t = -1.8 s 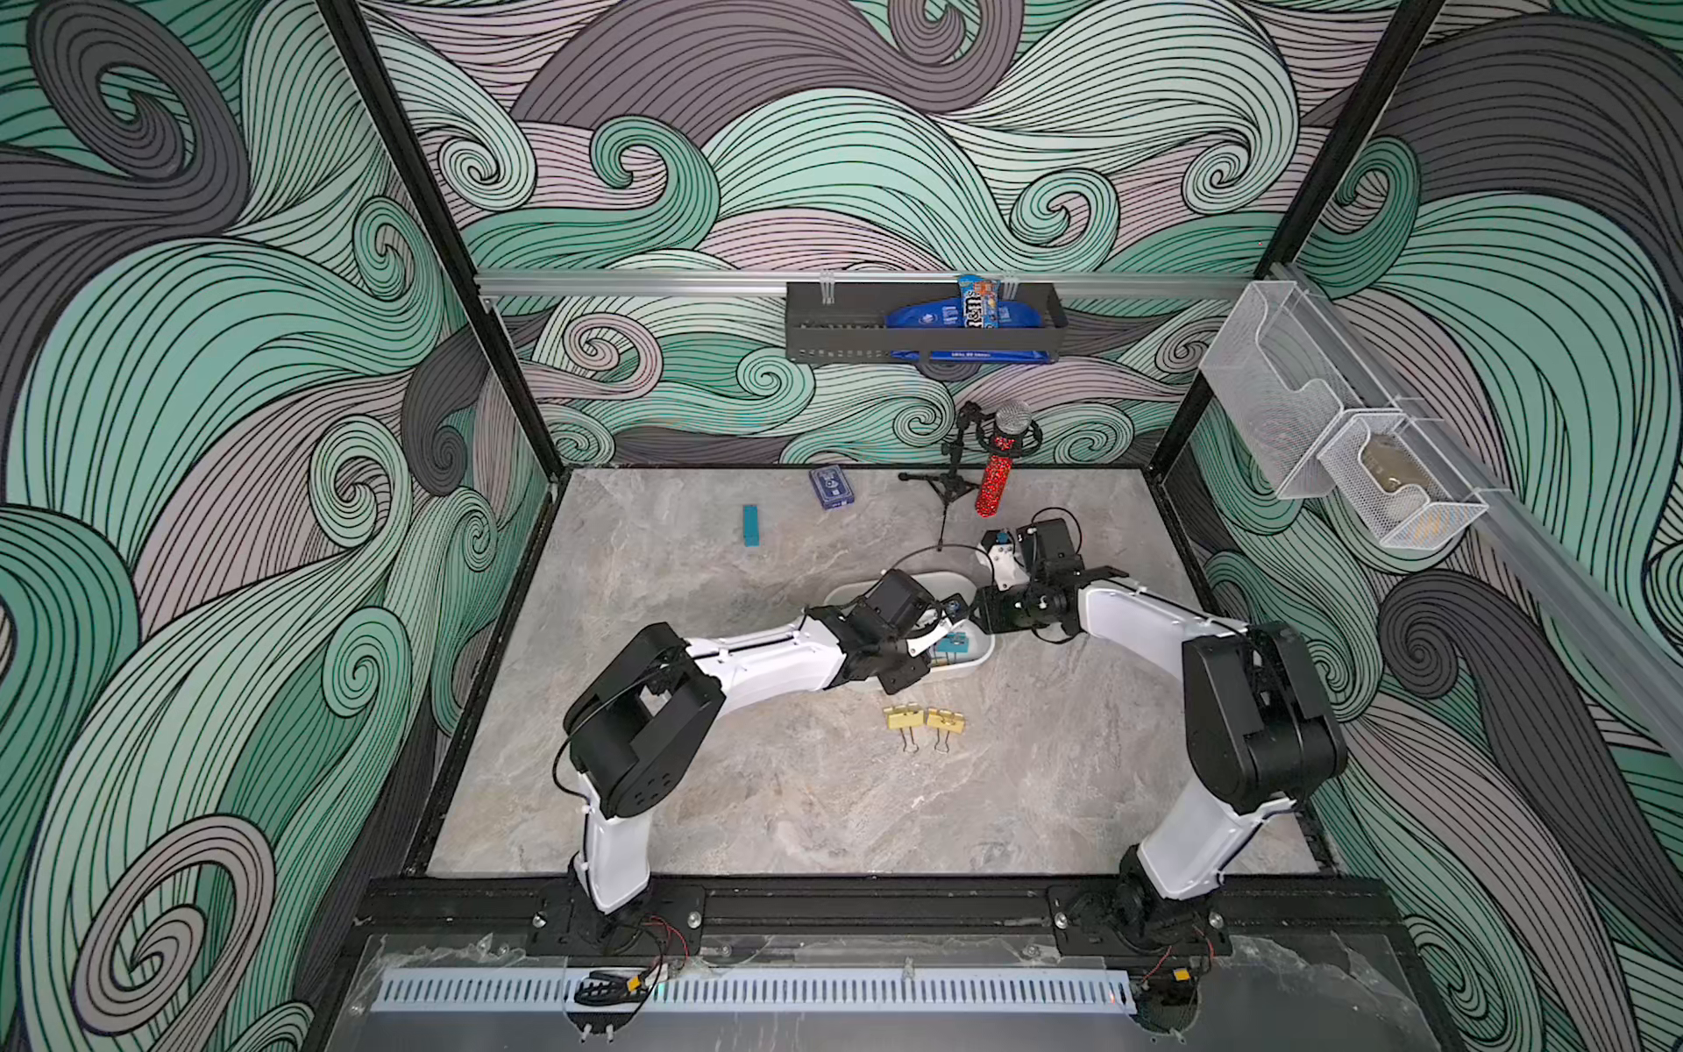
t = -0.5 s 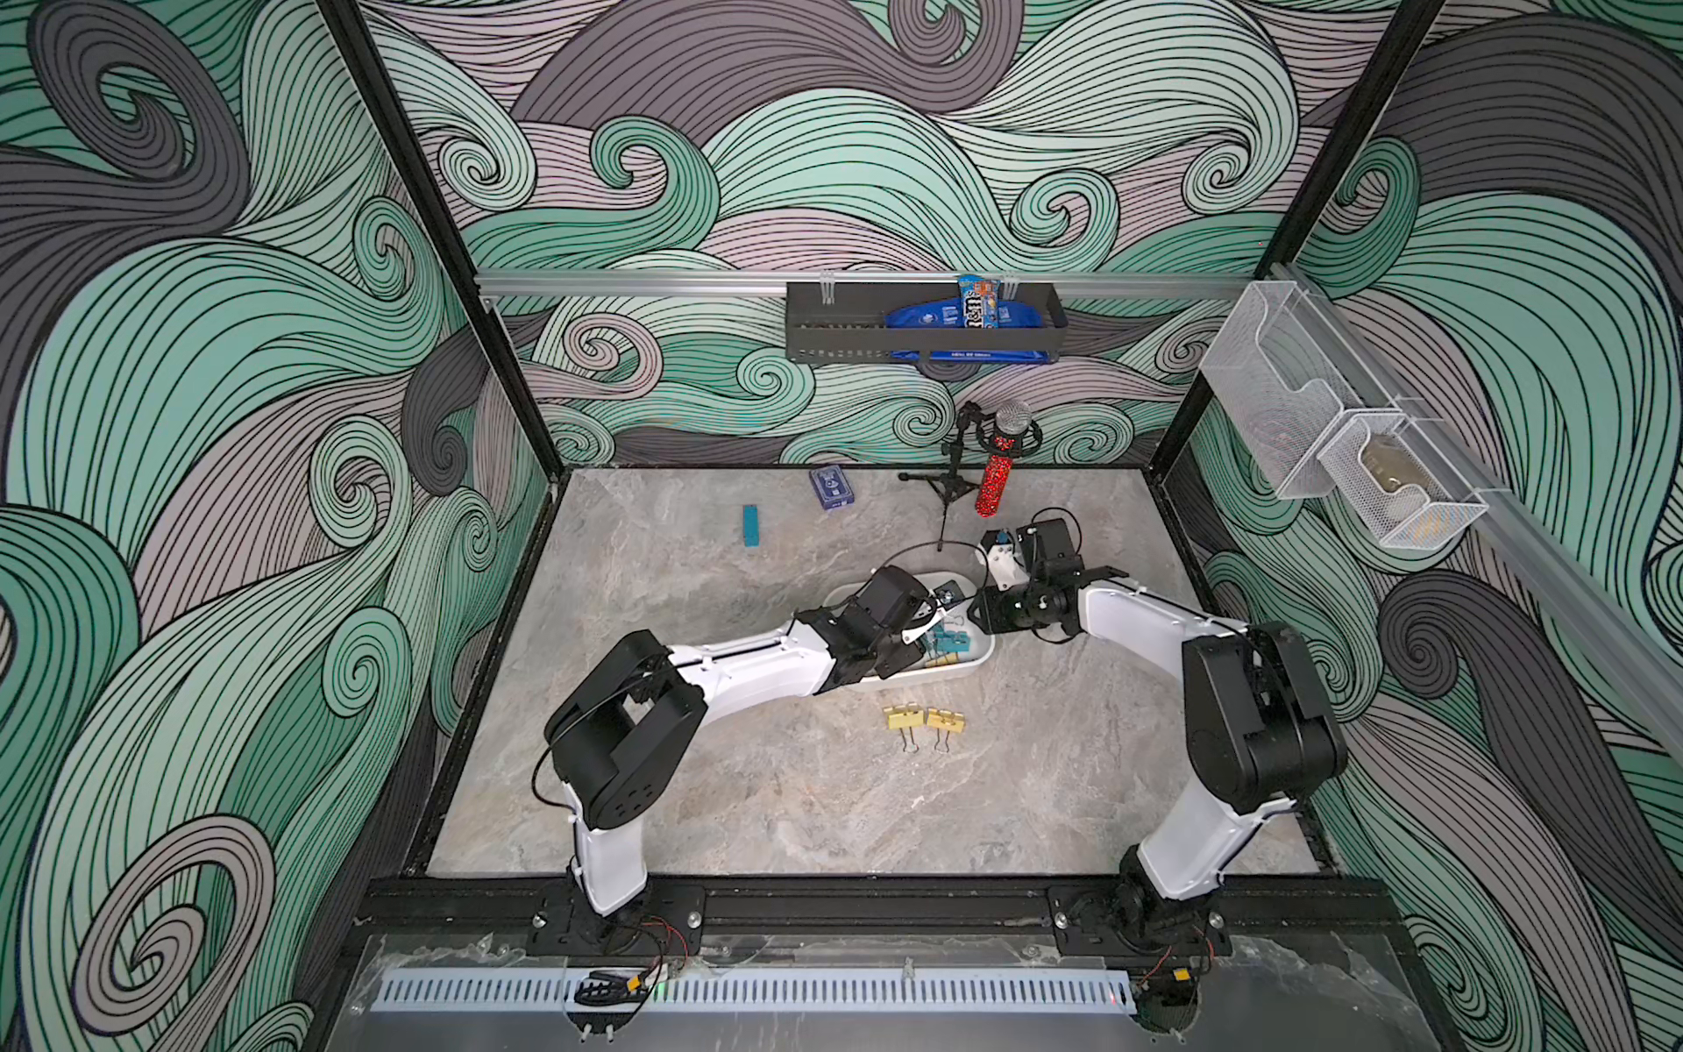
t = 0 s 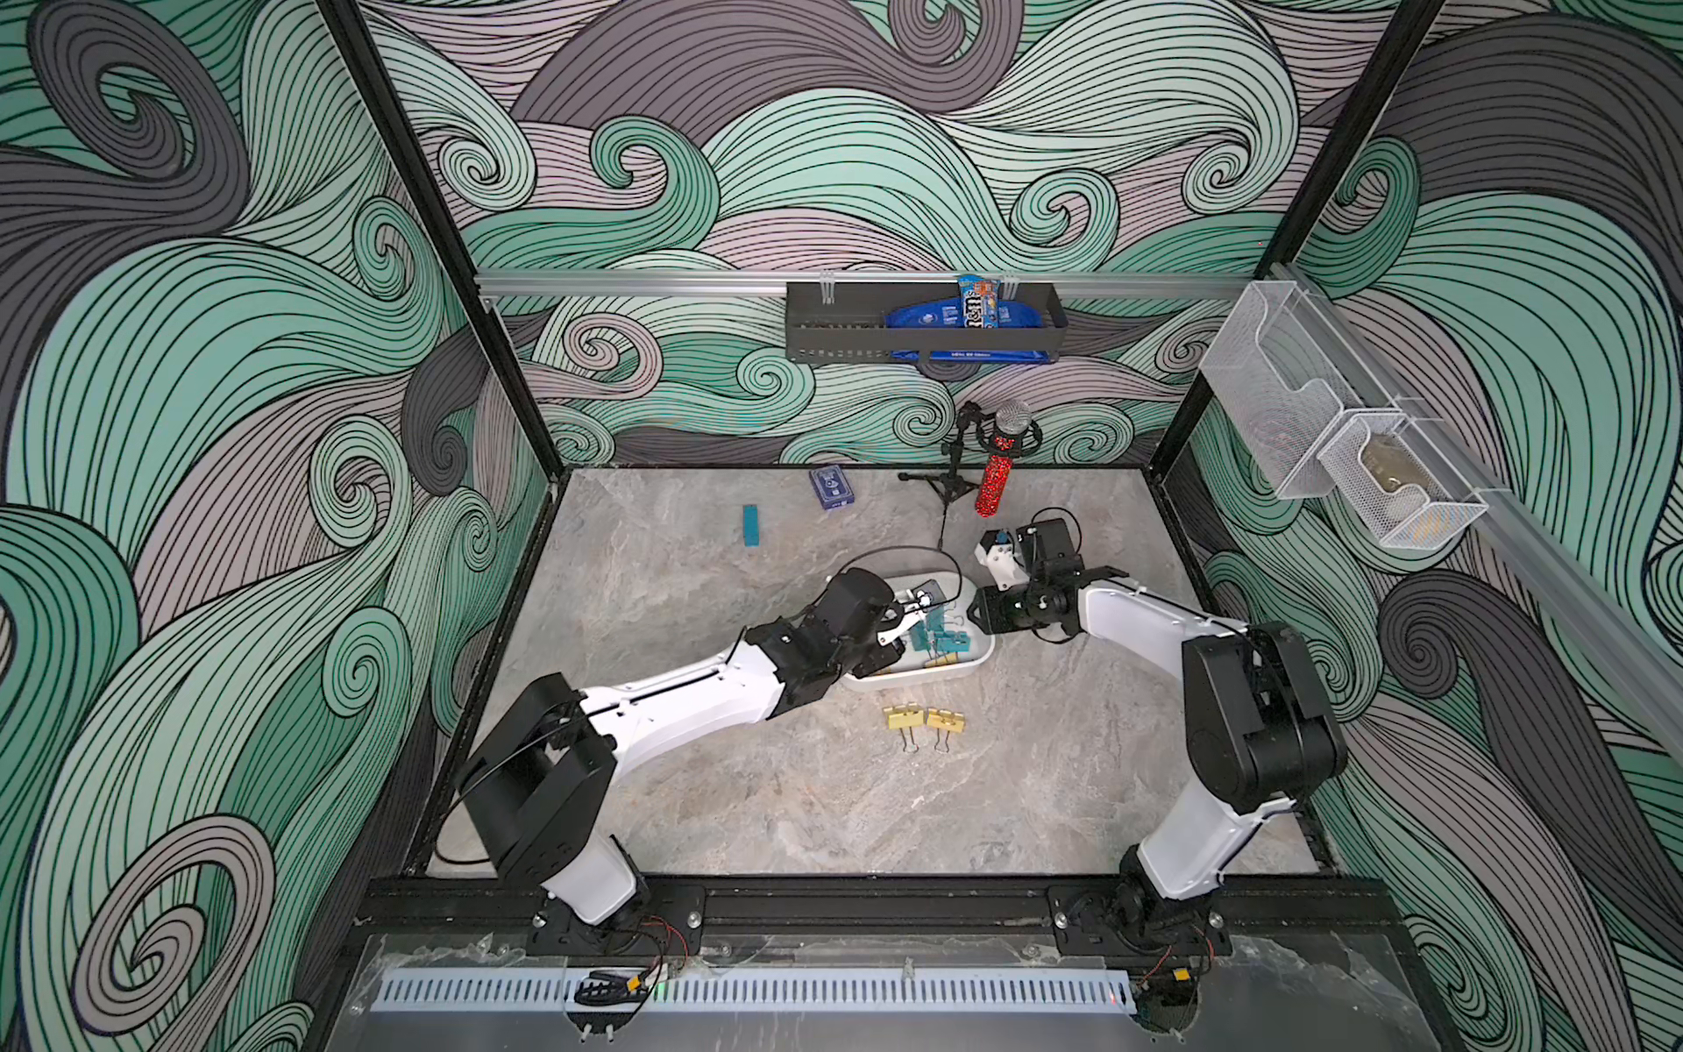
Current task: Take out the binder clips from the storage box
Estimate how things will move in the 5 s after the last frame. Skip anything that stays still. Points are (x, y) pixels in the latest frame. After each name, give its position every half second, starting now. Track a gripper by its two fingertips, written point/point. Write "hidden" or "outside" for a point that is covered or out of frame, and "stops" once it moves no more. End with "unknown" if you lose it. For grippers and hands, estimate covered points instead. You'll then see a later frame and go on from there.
left gripper: (870, 647)/(878, 652) (820, 692)/(826, 700) (823, 734)/(826, 742) (834, 742)/(836, 750) (844, 739)/(847, 747) (847, 742)/(849, 750) (846, 741)/(849, 751) (841, 737)/(851, 755) (841, 739)/(856, 755) (886, 663)/(904, 664) (895, 646)/(913, 635)

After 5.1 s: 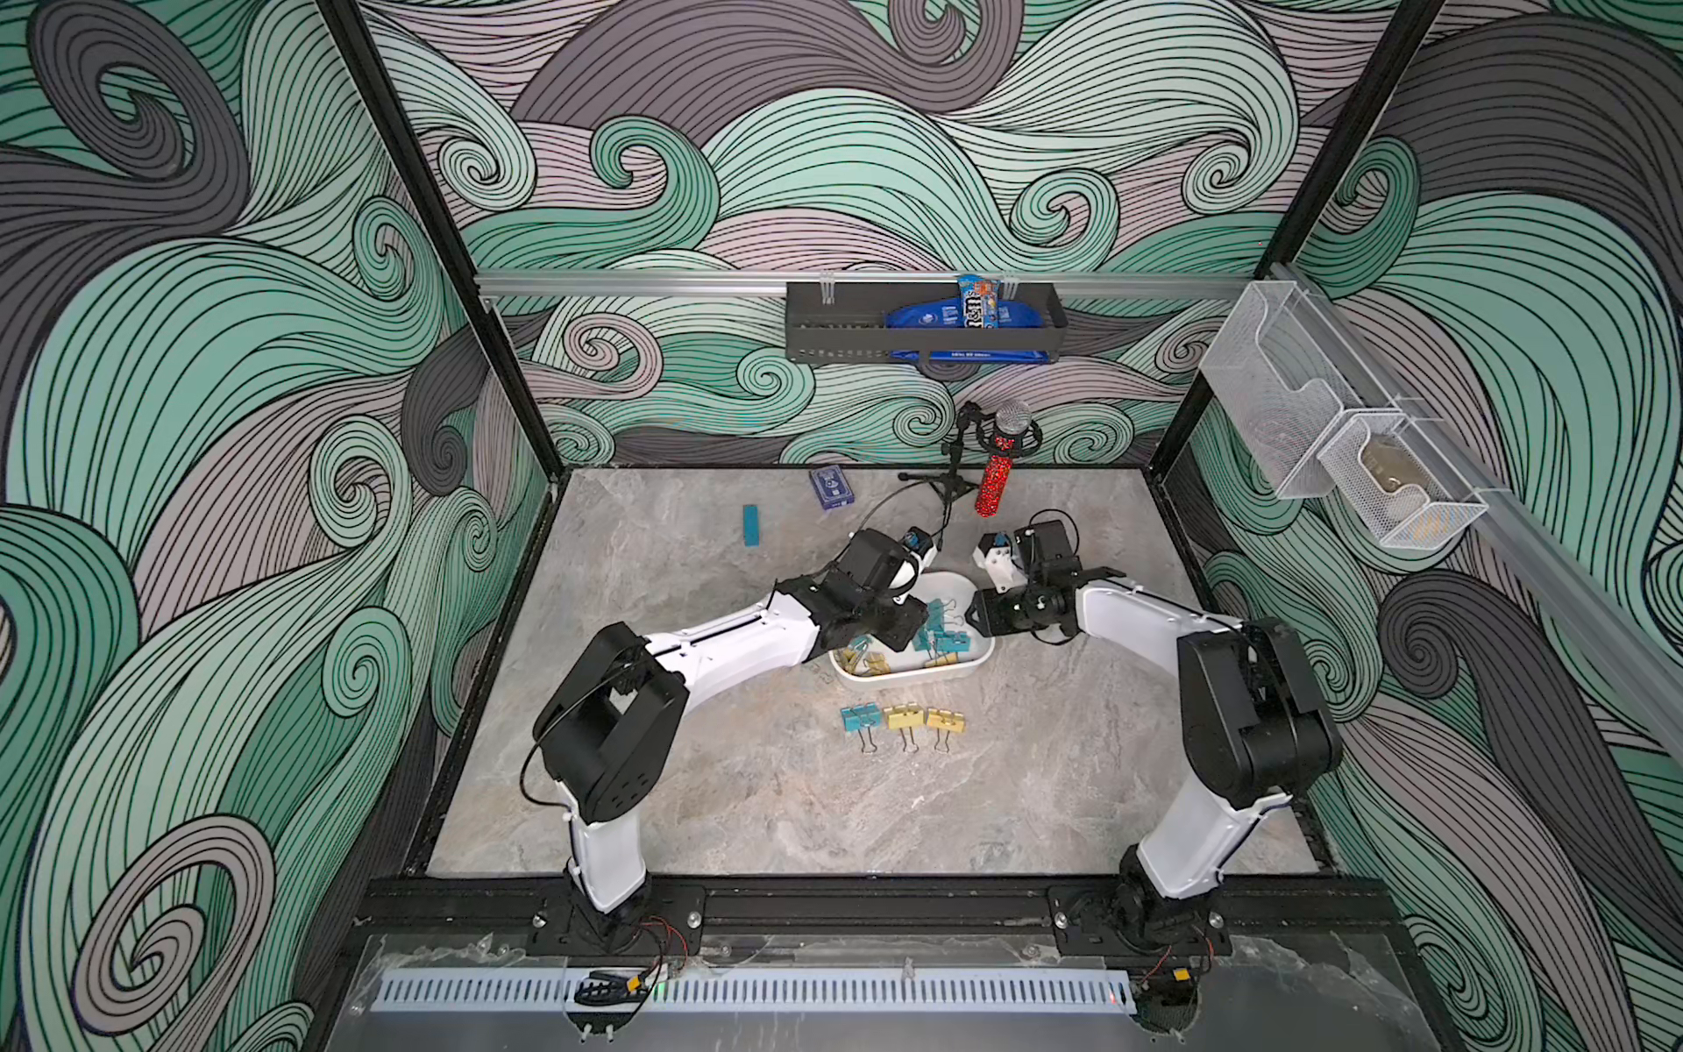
teal binder clip: (918, 634) (918, 634) (918, 634) (923, 634) (923, 634) (923, 634) (925, 635) (926, 634) (928, 610) (923, 639) (926, 747)
left gripper: (894, 647)/(913, 634) (901, 645)/(917, 629) (902, 646)/(916, 630) (901, 647)/(914, 633) (898, 644)/(912, 629) (905, 634)/(923, 619) (908, 638)/(921, 624) (913, 639)/(918, 631) (910, 621)/(915, 613) (905, 637)/(910, 629) (910, 742)/(918, 736)

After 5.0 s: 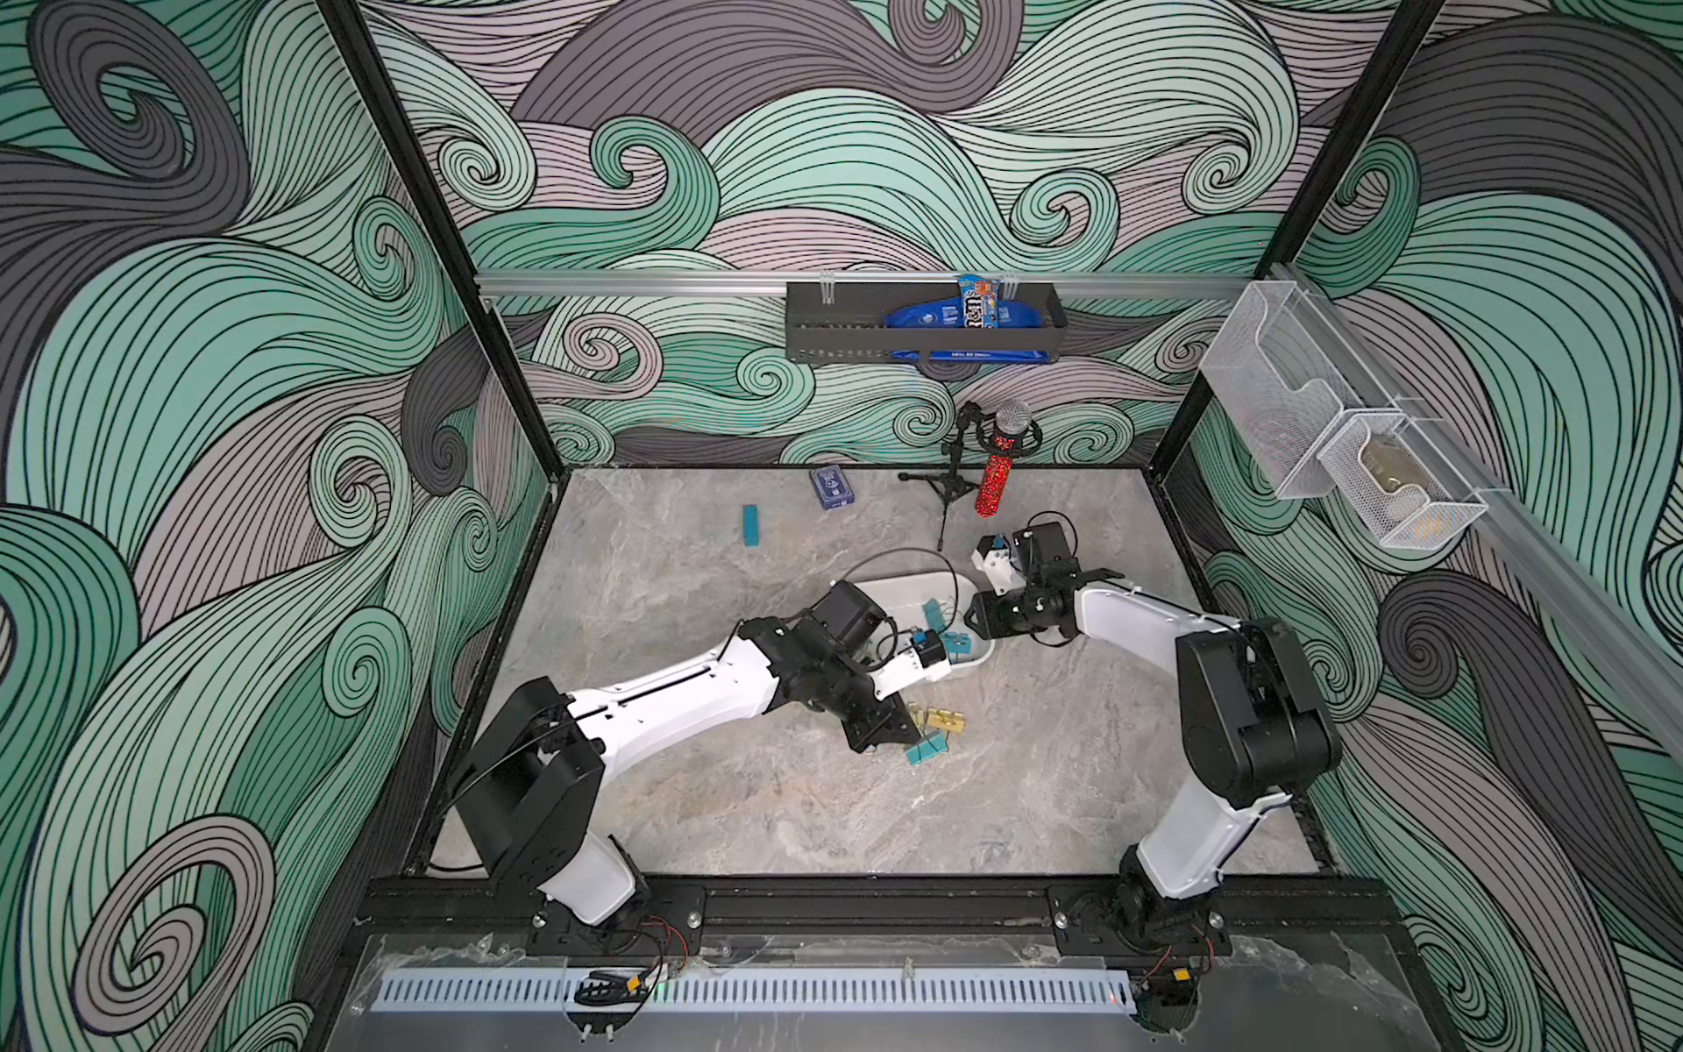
teal binder clip: (926, 747) (936, 792) (957, 789) (968, 784) (973, 785) (973, 778) stops
left gripper: (910, 742)/(918, 736) (926, 781)/(934, 778) (947, 778)/(955, 776) (958, 774)/(966, 771) (965, 775)/(973, 772) (965, 765)/(973, 763) (955, 759)/(971, 753) (957, 746)/(976, 741) (957, 718)/(978, 713) (937, 673)/(956, 665) (916, 656)/(934, 647)

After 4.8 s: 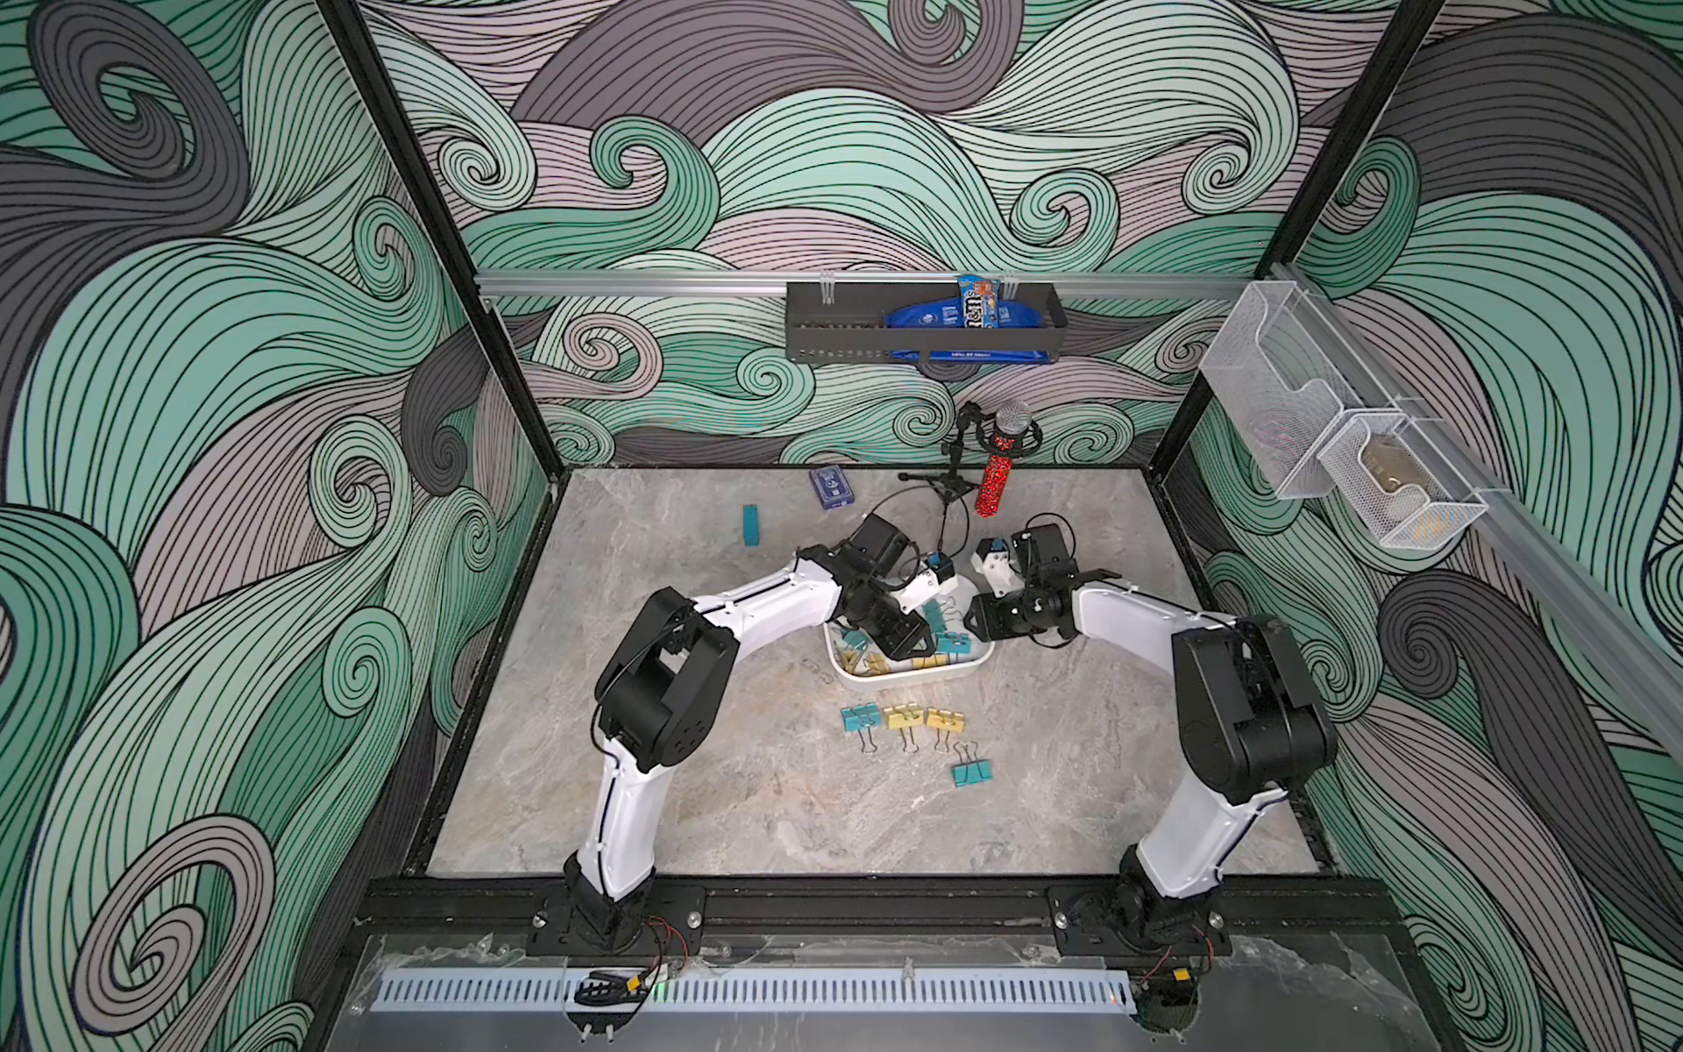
yellow binder clip: (928, 657) (928, 657) (928, 657) (932, 656) (936, 640) (930, 656) (916, 739) (916, 786) (922, 800) (932, 795) (938, 788)
left gripper: (915, 657)/(934, 650) (918, 653)/(935, 643) (921, 650)/(937, 639) (927, 648)/(939, 640) (930, 631)/(938, 626) (923, 646)/(931, 641) (911, 728)/(919, 725) (914, 774)/(922, 771) (919, 785)/(927, 782) (929, 781)/(937, 778) (935, 774)/(943, 772)

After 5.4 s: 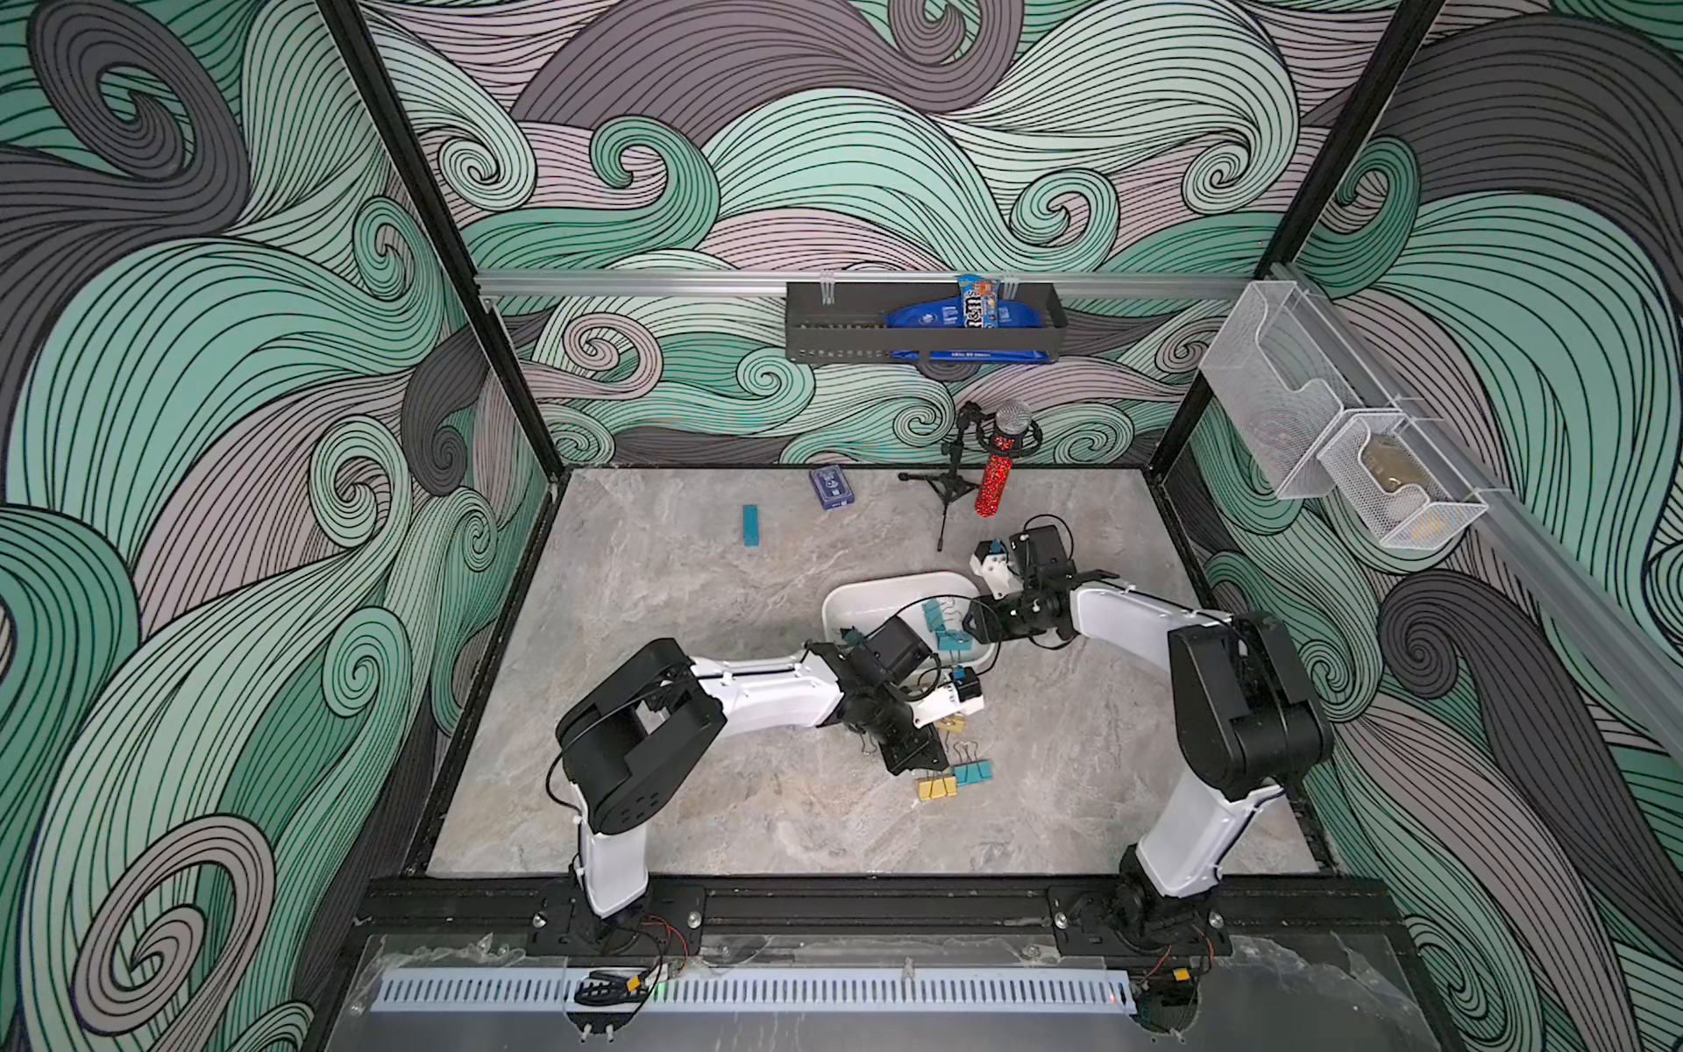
left gripper: (934, 771)/(941, 768) (923, 768)/(937, 764) (920, 738)/(940, 731) (914, 674)/(935, 664) (923, 648)/(946, 633) (929, 637)/(951, 622) (935, 629)/(952, 615) (940, 627)/(952, 618) (927, 633)/(935, 628) (903, 643)/(911, 638) (884, 649)/(892, 644)

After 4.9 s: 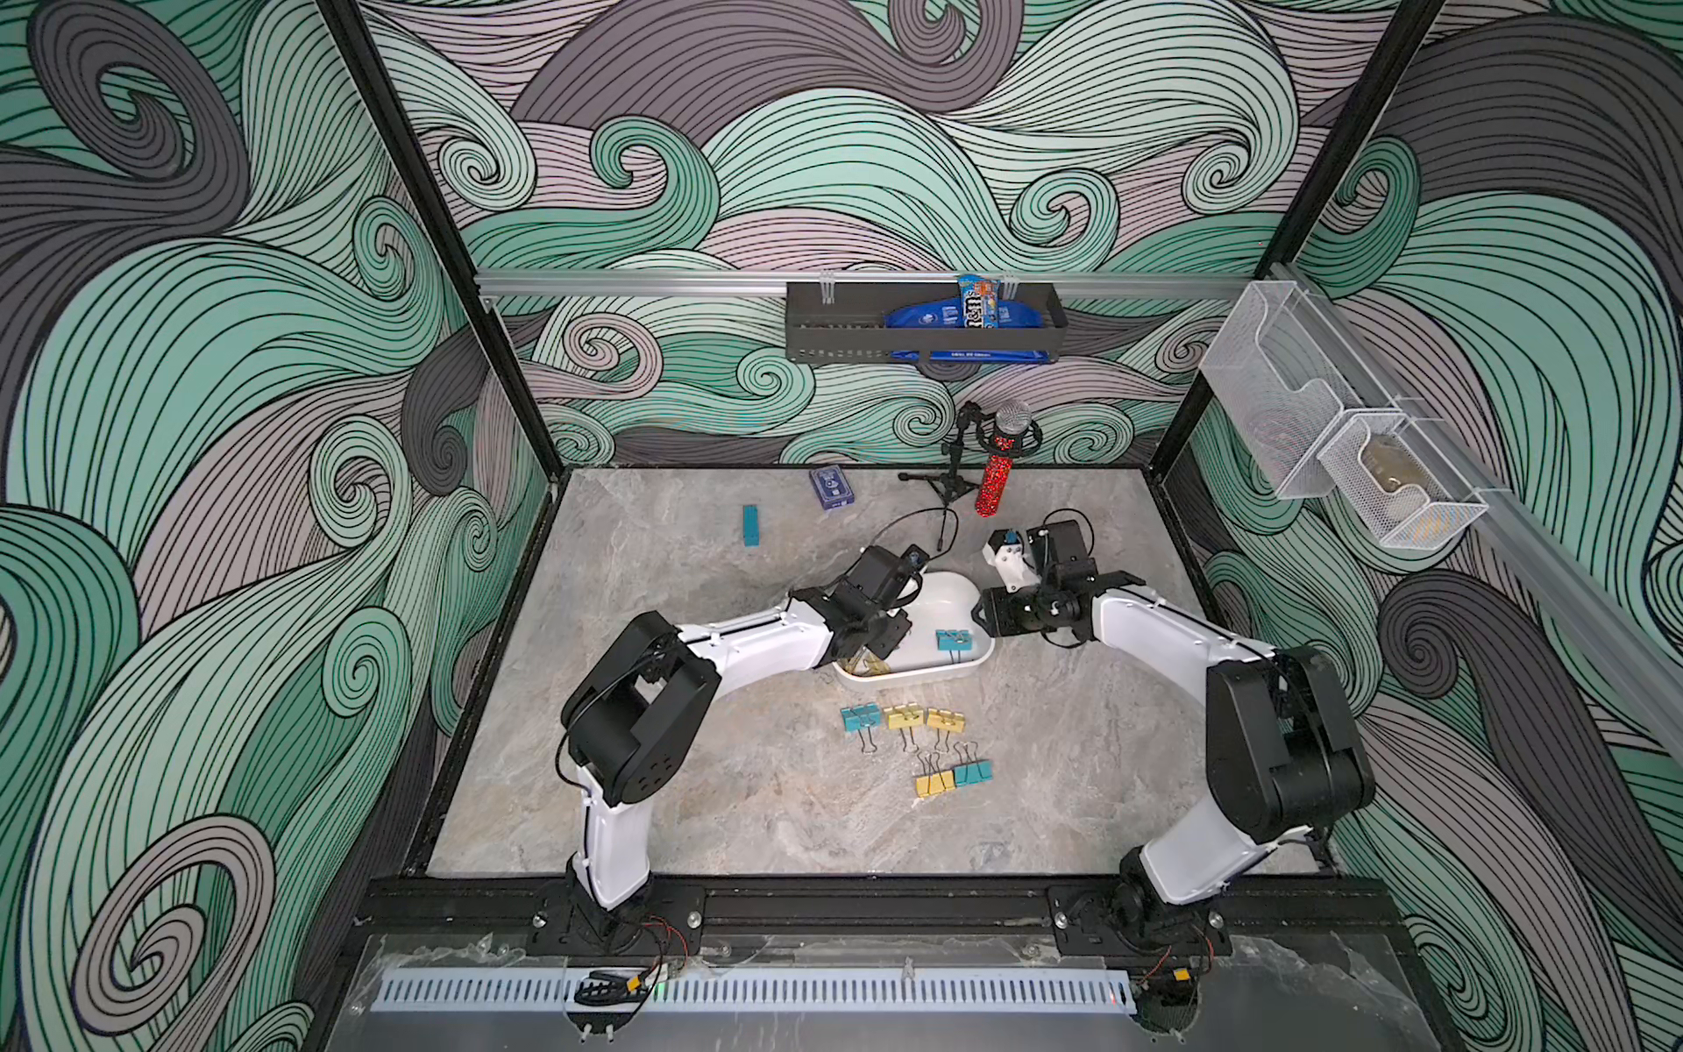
left gripper: (884, 650)/(891, 644) (888, 649)/(896, 644) (897, 655)/(905, 652) (897, 655)/(905, 652) (895, 654)/(905, 651) (889, 650)/(905, 643) (876, 639)/(895, 626) (886, 641)/(907, 626) (889, 636)/(905, 624) (895, 626)/(903, 620) (892, 612)/(900, 606)

